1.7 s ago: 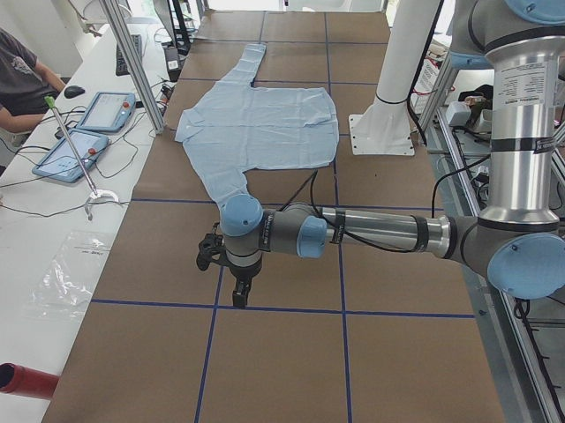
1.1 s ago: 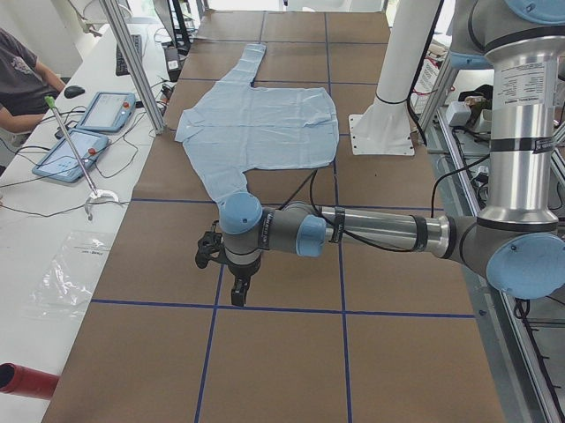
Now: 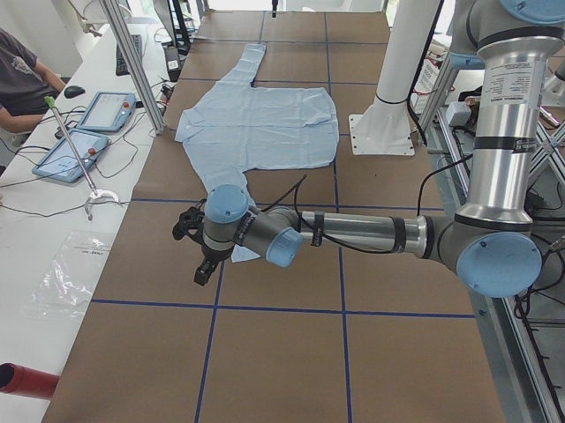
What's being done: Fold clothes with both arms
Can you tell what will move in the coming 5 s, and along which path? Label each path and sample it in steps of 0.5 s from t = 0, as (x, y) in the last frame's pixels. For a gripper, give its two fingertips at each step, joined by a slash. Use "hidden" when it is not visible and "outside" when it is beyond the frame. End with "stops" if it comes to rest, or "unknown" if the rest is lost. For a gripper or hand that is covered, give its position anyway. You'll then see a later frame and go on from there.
robot's right gripper: (275, 18)/(275, 13) (268, 31)/(267, 25) (264, 40)/(263, 34) (263, 45)/(261, 38) (264, 46)/(262, 40) (263, 46)/(262, 41) (264, 48)/(263, 42) (265, 48)/(264, 43) (264, 48)/(264, 45) (264, 48)/(264, 46) (259, 46)/(259, 46)

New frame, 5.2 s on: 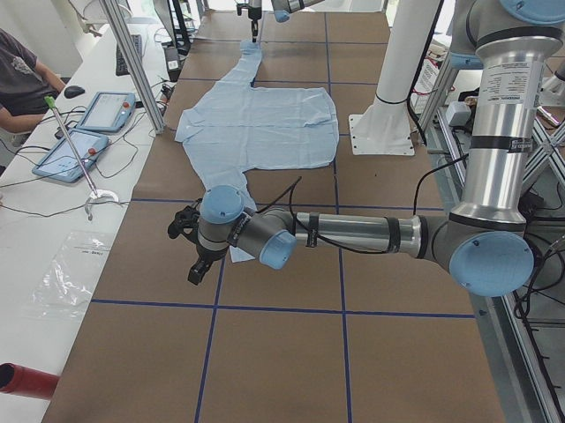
robot's left gripper: (199, 278)/(217, 253) (199, 280)/(217, 255) (200, 285)/(218, 259) (201, 294)/(218, 268) (202, 298)/(219, 272) (199, 297)/(217, 270) (197, 293)/(213, 267) (211, 276)/(220, 249) (232, 255)/(234, 230) (244, 250)/(243, 227) (247, 254)/(245, 233)
robot's right gripper: (255, 43)/(255, 43) (244, 35)/(244, 35) (231, 58)/(231, 58) (225, 93)/(225, 93) (224, 113)/(224, 113) (229, 134)/(228, 132) (232, 142)/(231, 132) (237, 123)/(237, 112) (243, 94)/(244, 82) (249, 76)/(249, 66) (250, 74)/(249, 64)

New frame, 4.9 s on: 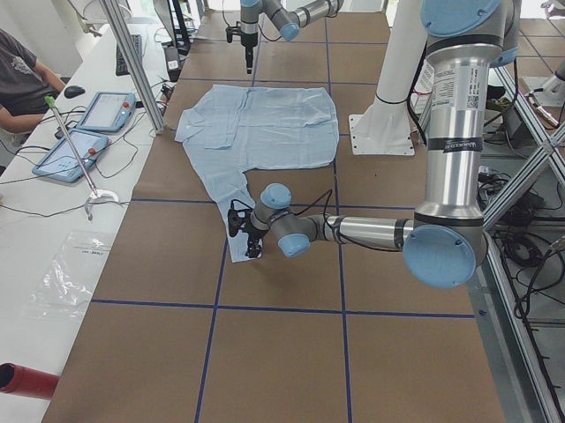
robot's left gripper: (247, 254)/(245, 232) (250, 256)/(248, 235) (252, 261)/(250, 242) (252, 261)/(250, 246) (251, 260)/(249, 249) (249, 256)/(248, 252) (250, 257)/(249, 253) (251, 263)/(249, 248) (251, 263)/(249, 249) (250, 261)/(249, 254) (249, 254)/(249, 254)

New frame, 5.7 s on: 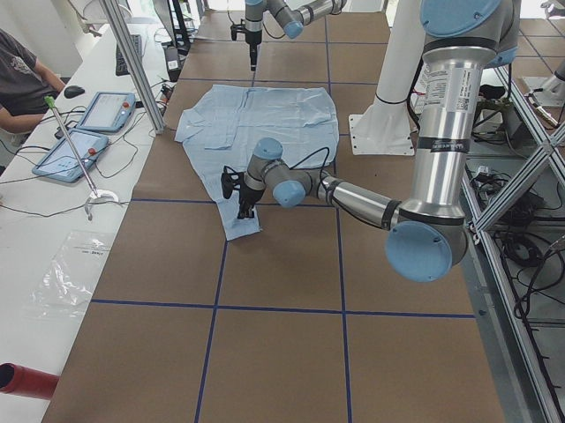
light blue long-sleeved shirt: (252, 137) (253, 135) (254, 132) (254, 128) stops
robot's left gripper: (240, 218)/(240, 218) (224, 157)/(224, 157) (219, 102)/(219, 102) (219, 76)/(219, 76) (221, 67)/(221, 67) (223, 76)/(223, 76) (233, 87)/(233, 87) (255, 99)/(253, 92) (255, 107)/(252, 90) (257, 121)/(256, 103) (265, 125)/(265, 106)
robot's right gripper: (254, 71)/(253, 62) (264, 66)/(264, 56) (269, 58)/(268, 49) (269, 58)/(268, 48) (269, 58)/(269, 48) (269, 58)/(269, 49) (269, 59)/(269, 49) (269, 58)/(269, 49) (268, 59)/(268, 50) (279, 73)/(280, 65) (304, 88)/(306, 79)

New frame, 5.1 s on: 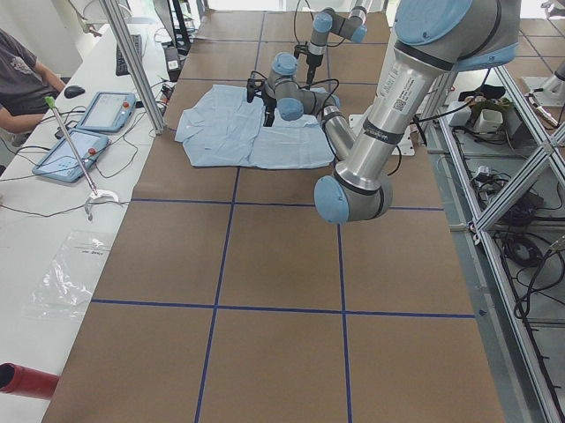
robot's left gripper: (265, 126)/(266, 107) (266, 125)/(267, 106) (266, 124)/(267, 105) (266, 124)/(267, 105) (266, 125)/(267, 106) (265, 125)/(266, 106) (265, 125)/(265, 107) (265, 127)/(265, 109) (284, 145)/(283, 128) (319, 156)/(315, 141) (324, 164)/(320, 151)
robot's right gripper: (307, 90)/(309, 80) (316, 93)/(317, 84) (319, 94)/(321, 85) (321, 95)/(322, 86) (321, 95)/(322, 89) (320, 93)/(321, 89) (320, 92)/(321, 90) (319, 92)/(319, 91) (315, 92)/(315, 92) (313, 91)/(313, 91) (311, 90)/(311, 89)

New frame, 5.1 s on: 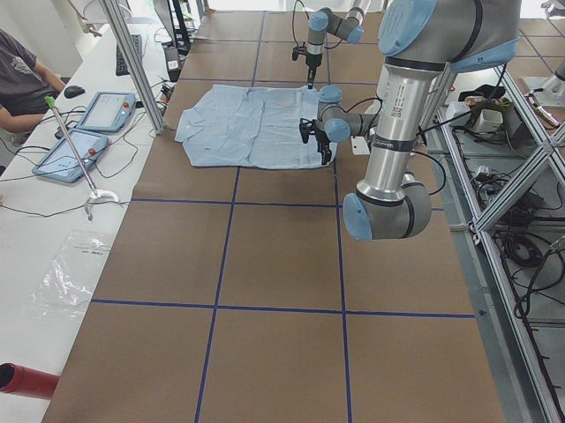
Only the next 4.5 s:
robot's left gripper: (323, 164)/(320, 153) (323, 166)/(320, 157) (323, 166)/(320, 158) (323, 165)/(321, 159) (322, 164)/(321, 162) (319, 161)/(319, 161) (311, 161)/(311, 161) (309, 159)/(309, 159) (314, 148)/(314, 148) (318, 143)/(318, 143)
robot's right gripper: (310, 89)/(310, 89) (309, 88)/(309, 88) (309, 88)/(309, 88) (308, 87)/(308, 87) (308, 86)/(308, 86) (305, 83)/(305, 83) (302, 80)/(302, 80) (298, 74)/(298, 74) (298, 71)/(298, 70) (296, 62)/(296, 62)

